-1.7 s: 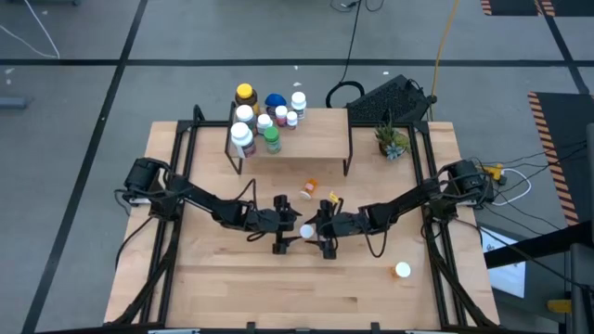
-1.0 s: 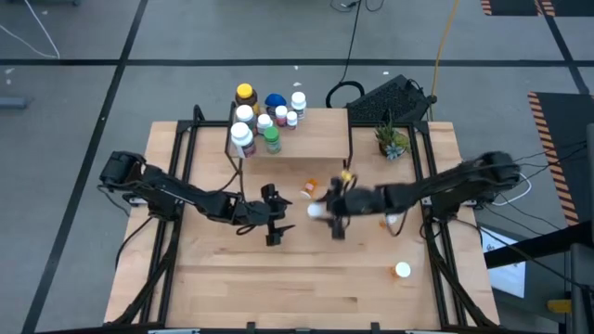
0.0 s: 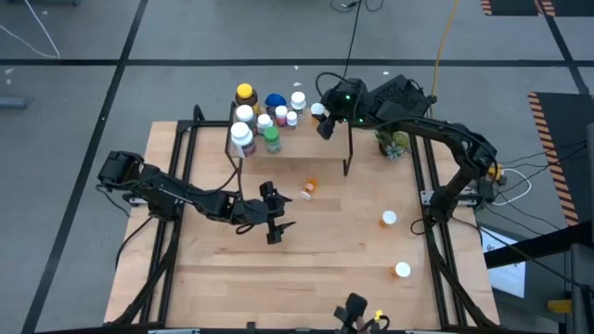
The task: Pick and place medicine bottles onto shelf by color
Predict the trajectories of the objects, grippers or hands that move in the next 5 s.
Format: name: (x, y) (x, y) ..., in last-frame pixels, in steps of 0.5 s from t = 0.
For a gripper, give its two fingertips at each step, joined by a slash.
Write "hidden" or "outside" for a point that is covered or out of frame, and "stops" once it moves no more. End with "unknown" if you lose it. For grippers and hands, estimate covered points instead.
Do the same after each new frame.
robot's left gripper: (292, 200)/(295, 221) (294, 201)/(297, 222) (293, 201)/(296, 222) (290, 193)/(293, 215) (283, 116)/(290, 141) (304, 75)/(313, 94) (341, 76)/(350, 93) (327, 84)/(336, 101) (294, 70)/(305, 90) (272, 80)/(285, 97) (297, 51)/(309, 75)
robot's right gripper: (312, 115)/(318, 105) (313, 114)/(320, 104) (313, 113)/(319, 103) (314, 113)/(324, 99) (332, 154)/(340, 138) (340, 185)/(347, 169) (339, 207)/(343, 189) (338, 212)/(342, 193) stops

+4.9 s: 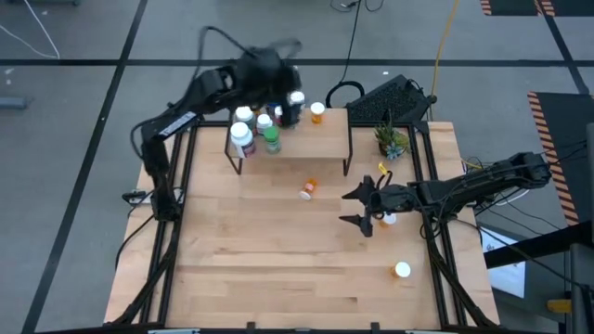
orange pill bottle with white cap: (308, 189) (308, 189) (308, 189) (308, 189) (308, 189) (308, 189) (308, 193) (307, 211) (305, 223) stops
robot's left gripper: (296, 79)/(303, 103) (242, 14)/(262, 19) (258, 36)/(274, 51) (251, 105)/(264, 124) (257, 167)/(264, 188) (268, 192)/(271, 213) (274, 197)/(277, 217) (282, 202)/(284, 223) (312, 215)/(310, 238) (314, 215)/(313, 236) (312, 220)/(312, 231)
robot's right gripper: (340, 217)/(342, 198) (336, 212)/(339, 195) (338, 225)/(335, 204) (323, 237)/(320, 216) (313, 210)/(307, 192) (310, 198)/(303, 183) (307, 200)/(304, 190) (304, 217)/(301, 205) (303, 228)/(301, 215) (303, 230)/(301, 217) (304, 233)/(301, 217)

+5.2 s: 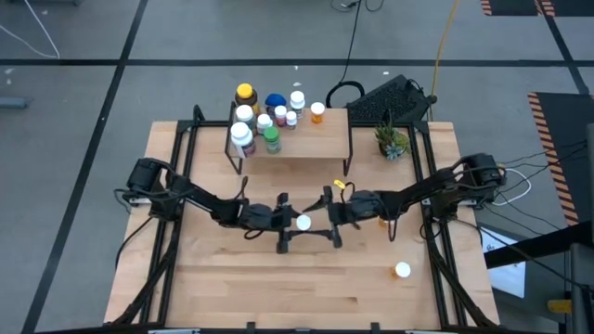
orange pill bottle with white cap: (303, 223) (302, 223) (302, 222) (312, 183) (318, 140) (315, 132) stops
robot's left gripper: (308, 219)/(308, 232) (304, 220)/(304, 231) (304, 219)/(305, 231) (302, 208)/(304, 230) stops
robot's right gripper: (305, 232)/(302, 212) (300, 231)/(297, 212) (301, 228)/(299, 215) (308, 205)/(307, 190) (314, 142)/(319, 130) (311, 132)/(317, 121) (311, 130)/(318, 118) (311, 130)/(319, 117) (312, 130)/(319, 117) (321, 136)/(328, 121) (356, 193)/(361, 178)

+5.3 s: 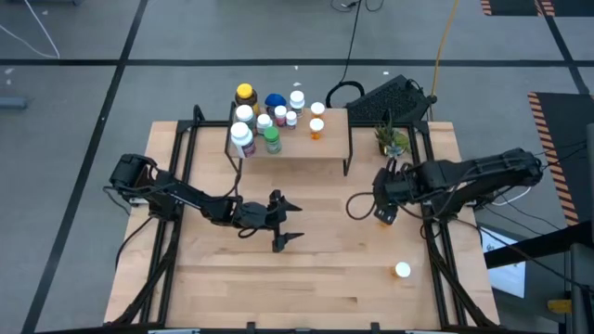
orange pill bottle with white cap: (387, 219) hidden hidden hidden (399, 209) (399, 209) (397, 209) (397, 210) (395, 211) (394, 213) hidden
robot's left gripper: (302, 210)/(304, 234) (303, 209)/(305, 233) (307, 201)/(310, 225) (329, 204)/(329, 228) (380, 199)/(375, 222) (396, 201)/(391, 224) (393, 200)/(388, 223) (386, 186)/(385, 209) (372, 190)/(371, 214) (339, 198)/(340, 213) (328, 202)/(330, 216)
robot's right gripper: (380, 202)/(389, 188) (387, 216)/(400, 201) (385, 223)/(397, 208) (378, 213)/(390, 199) (370, 206)/(376, 189) (370, 208)/(376, 190) (370, 208)/(376, 190) (379, 210)/(384, 192) (397, 217)/(406, 201) (391, 221)/(401, 207) (395, 220)/(404, 208)

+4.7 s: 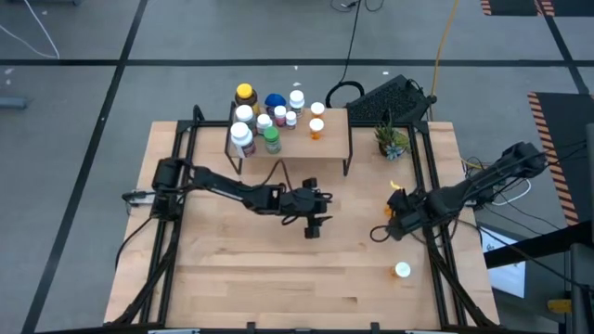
orange pill bottle with white cap: (394, 213) hidden (357, 228) (346, 234) (345, 228) (347, 219) (345, 207) (342, 200) (342, 202) (342, 201) (338, 177)
robot's left gripper: (332, 201)/(333, 215) (329, 201)/(330, 214) (342, 217)/(336, 234) (346, 225)/(337, 243) (345, 229)/(341, 240) (346, 219)/(344, 230) (343, 201)/(342, 212) (339, 195)/(336, 207) (340, 197)/(336, 209) (338, 196)/(337, 211) (328, 187)/(330, 208)
robot's right gripper: (392, 219)/(402, 207) (393, 222)/(401, 211) (359, 235)/(364, 226) (348, 243)/(351, 235) (347, 244)/(350, 236) (349, 231)/(351, 217) (355, 216)/(356, 197) (349, 213)/(349, 192) (343, 213)/(343, 195) (342, 206)/(343, 192) (339, 187)/(341, 174)

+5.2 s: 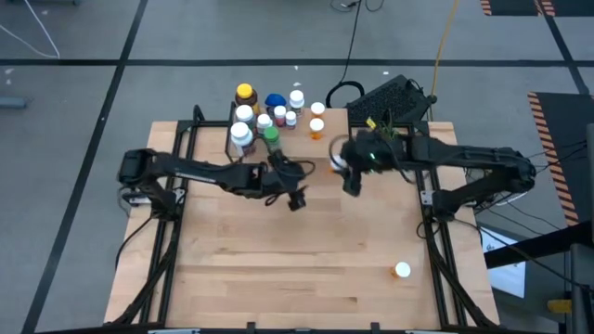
orange pill bottle with white cap: (337, 164) (315, 146) stops
robot's left gripper: (302, 169)/(310, 187) (279, 159)/(288, 175) (279, 160)/(287, 176) (279, 161)/(287, 178) (323, 212)/(322, 231) (382, 254)/(378, 276) (394, 262)/(389, 289) (396, 252)/(390, 278) (396, 254)/(390, 280) (396, 266)/(389, 292) (375, 254)/(374, 282)
robot's right gripper: (334, 171)/(338, 159) (310, 148)/(316, 138) (311, 147)/(317, 138) (312, 147)/(321, 132) (341, 197)/(346, 180) (367, 238)/(369, 221) (363, 264)/(360, 242) (358, 273)/(355, 251) (358, 274)/(355, 252) (367, 285)/(359, 262) (387, 260)/(385, 239)

